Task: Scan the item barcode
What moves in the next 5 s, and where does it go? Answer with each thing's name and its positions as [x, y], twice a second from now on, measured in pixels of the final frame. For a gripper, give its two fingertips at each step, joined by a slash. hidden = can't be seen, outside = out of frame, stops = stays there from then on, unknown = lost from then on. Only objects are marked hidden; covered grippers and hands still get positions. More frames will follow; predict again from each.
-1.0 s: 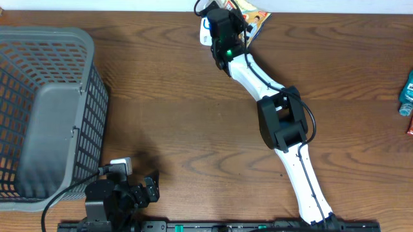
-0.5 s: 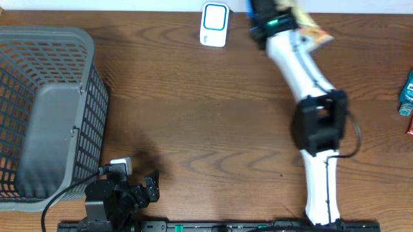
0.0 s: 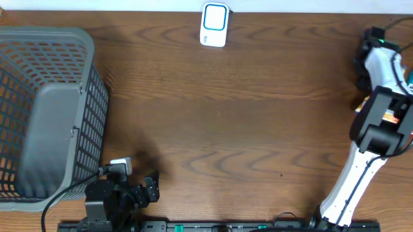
robot's left gripper: [127, 175]/[157, 173] [127, 175]/[157, 173] [127, 175]/[157, 173] [127, 175]/[157, 173] [127, 175]/[157, 173] [127, 175]/[157, 173] [127, 175]/[157, 173] [127, 175]/[157, 173] [127, 175]/[157, 173] [127, 175]/[157, 173] [119, 143]/[151, 144]
robot's right gripper: [388, 91]/[388, 91] [379, 51]/outside [383, 10]/outside outside [399, 126]/outside [347, 120]/[394, 128] [318, 124]/[356, 129] [310, 130]/[346, 133] stops

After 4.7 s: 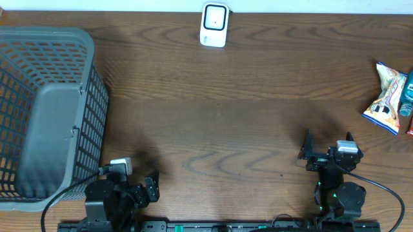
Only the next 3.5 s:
robot's left gripper: [127, 175]/[157, 173] [113, 133]/[145, 133] [105, 134]/[138, 130] stops

